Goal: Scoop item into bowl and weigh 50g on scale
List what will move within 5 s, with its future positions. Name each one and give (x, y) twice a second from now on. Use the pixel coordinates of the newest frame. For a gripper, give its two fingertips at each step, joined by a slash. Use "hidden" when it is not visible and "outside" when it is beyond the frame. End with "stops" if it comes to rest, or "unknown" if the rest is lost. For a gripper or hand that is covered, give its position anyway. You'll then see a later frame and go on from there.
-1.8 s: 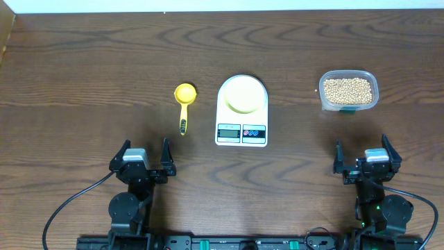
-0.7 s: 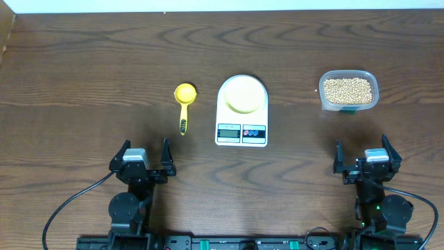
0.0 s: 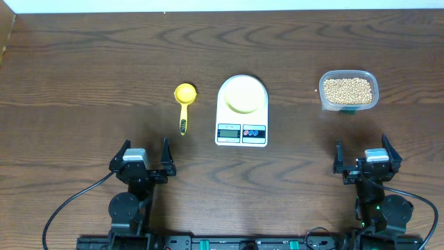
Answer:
robot's left gripper: (130, 141)/(166, 140) (130, 141)/(166, 140) (130, 141)/(166, 140) (130, 141)/(166, 140) (130, 141)/(166, 140) (130, 141)/(166, 140) (130, 141)/(166, 140) (130, 141)/(166, 140) (131, 143)/(166, 143) (128, 139)/(165, 139) (130, 117)/(166, 116)

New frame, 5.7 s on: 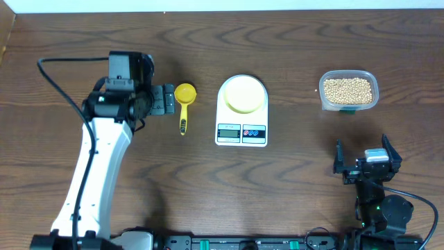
robot's left gripper: (134, 97)/(169, 96) (134, 93)/(169, 93) (137, 93)/(172, 95) (144, 89)/(176, 91) (148, 97)/(179, 98) (153, 97)/(182, 98) (155, 94)/(184, 96) (155, 94)/(184, 96) (156, 96)/(184, 98) (159, 96)/(181, 97) (169, 97)/(170, 97)

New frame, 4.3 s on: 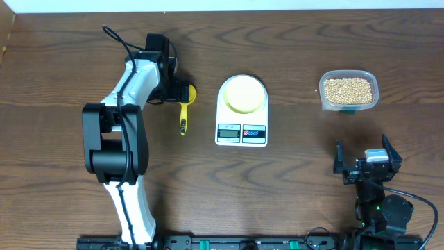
yellow measuring scoop: (185, 104) (181, 106) (179, 107) (177, 94) (175, 77) (176, 78) (176, 74) (175, 63) (174, 56) (176, 53) (192, 52)
robot's left gripper: (156, 96)/(184, 98) (166, 96)/(173, 97) (169, 97)/(170, 97) (163, 81)/(164, 81) (157, 72)/(158, 72) (157, 79)/(158, 79) (157, 76)/(158, 75) (156, 61)/(157, 60) (155, 57)/(156, 56) (155, 57)/(156, 56) (175, 57)/(176, 56)
robot's right gripper: (339, 141)/(380, 137) (339, 141)/(380, 137) (339, 141)/(380, 137) (339, 141)/(380, 137) (339, 141)/(380, 137) (336, 140)/(378, 135) (345, 130)/(388, 127) (327, 89)/(356, 88) (313, 76)/(326, 85) (275, 78)/(289, 85) (254, 84)/(270, 91)

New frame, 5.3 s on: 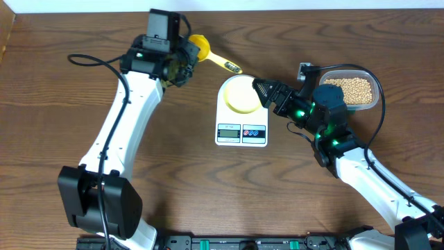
yellow measuring scoop: (210, 53) (237, 60) (252, 68) (252, 69) (253, 70) (253, 69) (253, 69) (261, 66) (290, 55) (322, 46) (332, 48)
robot's left gripper: (194, 59)/(194, 57) (225, 68)/(226, 66) (235, 72)/(236, 70) (235, 73)/(236, 72) (238, 76)/(239, 74) (239, 76)/(239, 75) (238, 76)/(239, 75) (232, 89)/(246, 60) (202, 67)/(225, 48) (189, 91)/(218, 98) (193, 94)/(221, 109)
robot's right gripper: (255, 81)/(271, 88) (256, 77)/(270, 82) (259, 78)/(266, 79) (259, 76)/(267, 78) (260, 73)/(267, 74) (263, 72)/(266, 73) (265, 72)/(265, 72) (267, 71)/(267, 71) (304, 58)/(304, 58) (347, 52)/(347, 52) (352, 53)/(352, 53)

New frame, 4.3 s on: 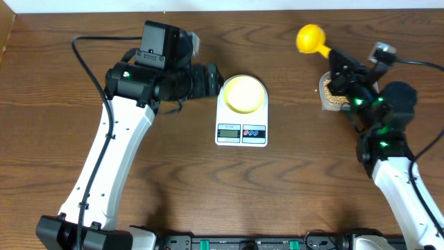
yellow measuring scoop: (319, 46) (329, 47) (338, 49) (348, 51) stops
robot's left gripper: (192, 85)/(222, 84) (190, 91)/(218, 105) (187, 105)/(215, 118) (204, 111)/(231, 123) (205, 119)/(231, 130) (216, 120)/(243, 131) (218, 126)/(245, 134) stops
robot's right gripper: (335, 52)/(335, 52) (350, 53)/(350, 53) (357, 55)/(357, 55) stops

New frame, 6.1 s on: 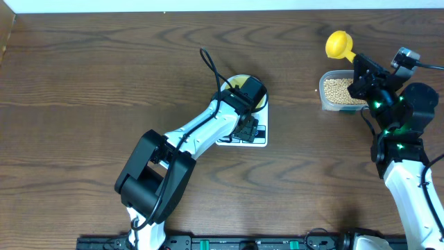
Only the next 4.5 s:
robot's left gripper: (220, 125)/(246, 133) (219, 124)/(245, 132) (219, 123)/(245, 131) (219, 124)/(245, 131) (219, 124)/(245, 131) (219, 124)/(245, 132) (219, 124)/(245, 132) (219, 124)/(245, 132) (217, 120)/(245, 127) (209, 112)/(239, 122)

